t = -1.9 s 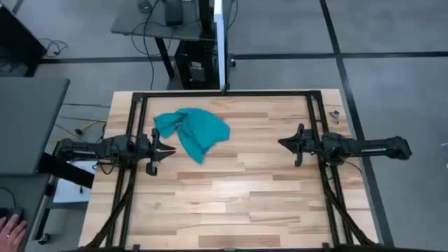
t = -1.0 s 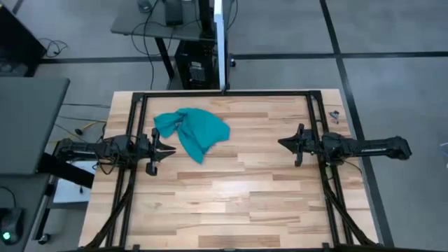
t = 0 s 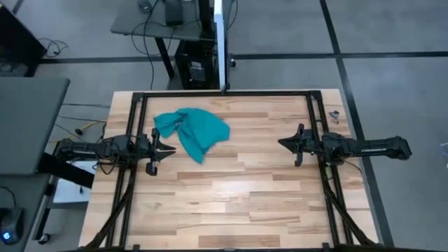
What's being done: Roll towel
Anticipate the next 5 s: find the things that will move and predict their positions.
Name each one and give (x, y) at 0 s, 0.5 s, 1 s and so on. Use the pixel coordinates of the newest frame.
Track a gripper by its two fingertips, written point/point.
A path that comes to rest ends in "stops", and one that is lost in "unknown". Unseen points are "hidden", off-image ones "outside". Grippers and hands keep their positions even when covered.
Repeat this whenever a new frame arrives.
teal towel: (195, 131) (195, 131) (195, 131) (195, 131) (195, 131) (196, 134) (200, 148) (200, 162) stops
robot's left gripper: (176, 150)/(176, 152) (176, 150)/(176, 152) (175, 146)/(175, 148) (181, 132)/(181, 134) (191, 150)/(192, 150) (199, 148)/(200, 149) (202, 183)/(203, 183) (199, 189)/(200, 190) (199, 192)/(200, 193) (202, 183)/(203, 184) (202, 185)/(203, 186)
robot's right gripper: (278, 141)/(278, 141) (278, 141)/(278, 141) (278, 141)/(278, 141) (278, 141)/(278, 141) (278, 138)/(278, 138) (277, 144)/(277, 144) (278, 156)/(278, 156) (254, 161)/(254, 161) (218, 171)/(218, 171) (217, 174)/(217, 174) (218, 171)/(218, 171)

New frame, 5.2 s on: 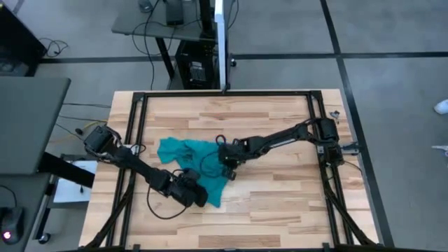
robot's left gripper: (200, 190)/(201, 191) (197, 196)/(198, 197) (201, 192)/(202, 193) (202, 190)/(203, 191) (200, 197)/(201, 198) (200, 196)/(201, 197) (201, 195)/(202, 196) (201, 195)/(202, 196) (201, 195)/(202, 196) (193, 173)/(195, 174) (191, 153)/(192, 153)
robot's right gripper: (225, 163)/(225, 163) (245, 139)/(245, 139) (222, 150)/(222, 150) (220, 176)/(220, 176) (216, 145)/(216, 145) (218, 125)/(218, 125) (213, 164)/(213, 164) (214, 140)/(214, 140) (221, 110)/(221, 110) (211, 157)/(211, 157) (211, 167)/(211, 167)

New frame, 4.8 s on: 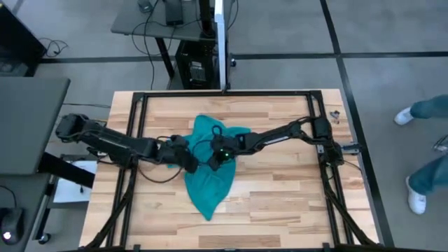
teal towel: (208, 160) (210, 160) (214, 162) (218, 165) (219, 166) (220, 166) (222, 165) (222, 166) (222, 167) (221, 169) (219, 172)
robot's left gripper: (192, 155)/(193, 155) (188, 153)/(189, 154) (186, 153)/(187, 154) (187, 153)/(188, 154) (188, 153)/(189, 154) (187, 153)/(188, 154) (191, 156)/(192, 157) (214, 185)/(214, 187) (221, 195)/(222, 196) (214, 213)/(215, 214) (198, 230)/(200, 231)
robot's right gripper: (210, 158)/(210, 158) (215, 174)/(215, 174) (244, 190)/(244, 190) (258, 195)/(258, 195) (229, 175)/(229, 175) (253, 199)/(253, 199) (271, 205)/(271, 205) (252, 176)/(252, 176) (251, 176)/(251, 176) stops

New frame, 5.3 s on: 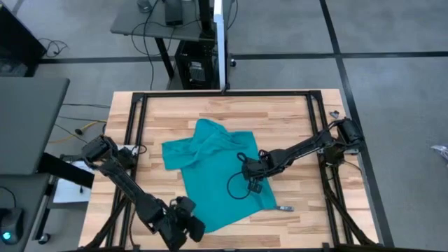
teal towel: (218, 174) (218, 175) (218, 175) (218, 174) (220, 173) (224, 179) (224, 179) (224, 180) (226, 183) stops
robot's left gripper: (202, 220)/(203, 221) (197, 170)/(199, 171) (202, 159)/(203, 160) (203, 148)/(204, 149) (201, 113)/(202, 114) (196, 99)/(197, 100) (190, 136)/(191, 137) (183, 123)/(184, 124) (175, 115)/(176, 116) (198, 142)/(199, 143) (211, 164)/(211, 165)
robot's right gripper: (253, 176)/(253, 176) (237, 184)/(237, 184) (236, 189)/(236, 189) (238, 193)/(238, 193) (244, 209)/(244, 209) (247, 213)/(247, 213) (239, 188)/(239, 188) (248, 204)/(248, 204) (254, 212)/(254, 212) (250, 192)/(250, 192) (255, 188)/(255, 188)

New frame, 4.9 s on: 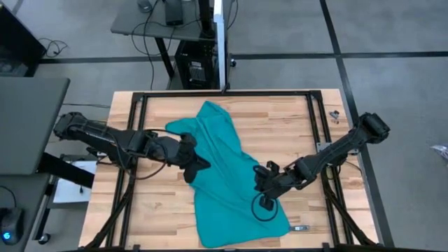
robot's left gripper: (210, 163)/(211, 165) (206, 163)/(207, 164) (190, 172)/(191, 173) (191, 168)/(191, 169) (192, 165)/(193, 166) (189, 142)/(191, 142) (180, 131)/(181, 132) (175, 132)/(176, 133) (161, 126)/(162, 127) (170, 111)/(171, 111) (178, 126)/(180, 126)
robot's right gripper: (255, 190)/(255, 190) (252, 180)/(252, 180) (236, 149)/(236, 149) (226, 142)/(226, 142) (234, 121)/(234, 121) (237, 128)/(237, 128) (240, 160)/(240, 160) (245, 168)/(245, 168) (256, 177)/(256, 177) (237, 139)/(237, 139) (212, 114)/(212, 114)

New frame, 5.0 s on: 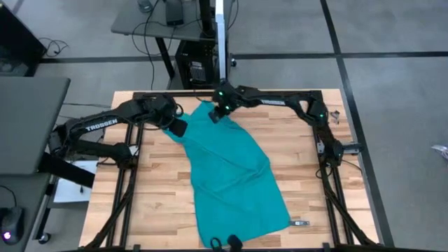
robot's left gripper: (178, 126)/(180, 126) (179, 130)/(180, 131) (178, 130)/(180, 130) (188, 125)/(189, 125) (199, 116)/(200, 117) (203, 106)/(204, 106) (201, 100)/(202, 100) (191, 147)/(192, 147) (203, 166)/(203, 167) (211, 177)/(211, 185) (207, 209)/(210, 217)
robot's right gripper: (212, 114)/(212, 114) (205, 109)/(205, 109) (214, 103)/(214, 103) (225, 110)/(225, 110) (229, 109)/(229, 109) (229, 106)/(229, 106) (234, 111)/(234, 111) (232, 137)/(232, 137) (240, 166)/(240, 165) (283, 192)/(283, 192) (285, 212)/(285, 212)

